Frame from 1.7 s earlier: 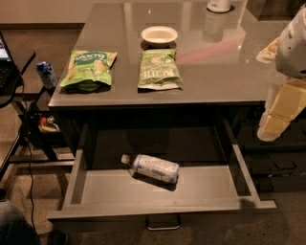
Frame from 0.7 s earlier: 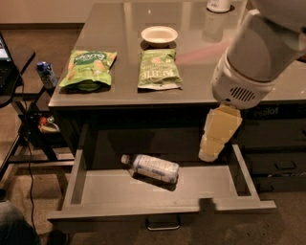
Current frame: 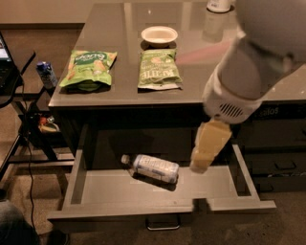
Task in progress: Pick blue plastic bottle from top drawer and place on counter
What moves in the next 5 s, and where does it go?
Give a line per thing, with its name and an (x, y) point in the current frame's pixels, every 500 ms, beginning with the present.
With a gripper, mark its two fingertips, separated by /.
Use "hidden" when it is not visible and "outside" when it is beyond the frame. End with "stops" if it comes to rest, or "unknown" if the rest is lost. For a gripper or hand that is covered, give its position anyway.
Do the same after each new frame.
robot gripper: (197, 170)/(209, 98) (178, 183)/(190, 117) (165, 192)/(178, 130) (156, 198)/(169, 137) (148, 199)/(162, 140) (147, 195)/(162, 139) (146, 191)/(162, 138) (144, 188)/(161, 138) (142, 187)/(160, 139) (142, 187)/(161, 141) (142, 187)/(161, 144)

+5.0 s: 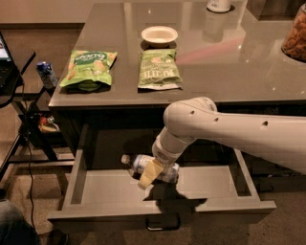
plastic bottle with blue label: (152, 168) (152, 168) (152, 168) (152, 168) (152, 168) (155, 167) (157, 165) (169, 157) (178, 152) (188, 147) (204, 139)
robot gripper: (142, 187)/(161, 144) (146, 189)/(163, 148) (149, 185)/(162, 155) (151, 181)/(160, 161) (153, 180)/(161, 162) (155, 179)/(163, 160) (157, 178)/(166, 158) (168, 171)/(178, 150) (177, 166)/(188, 145) (187, 161)/(198, 140) (202, 153)/(214, 132)

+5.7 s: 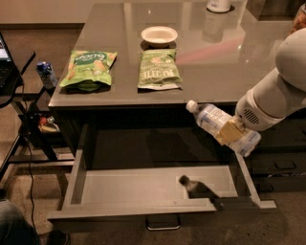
plastic bottle with blue label: (225, 128) (227, 124) (233, 111) (237, 98) (234, 93) (231, 85) (229, 71) (227, 69) (226, 69) (222, 69) (220, 70)
robot gripper: (221, 143)/(235, 122) (222, 138)/(237, 117) (227, 125)/(242, 104) (230, 111)/(245, 91) (226, 106)/(241, 86) (223, 96)/(238, 78) (221, 81)/(237, 65) (220, 78)/(235, 63) (219, 77)/(235, 63) (215, 77)/(232, 64) (212, 77)/(229, 65)

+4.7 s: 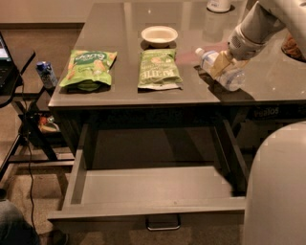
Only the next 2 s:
robot gripper: (214, 77)/(230, 65) (212, 77)/(229, 65) (210, 78)/(228, 66) (207, 77)/(232, 65) (197, 75)/(245, 64)

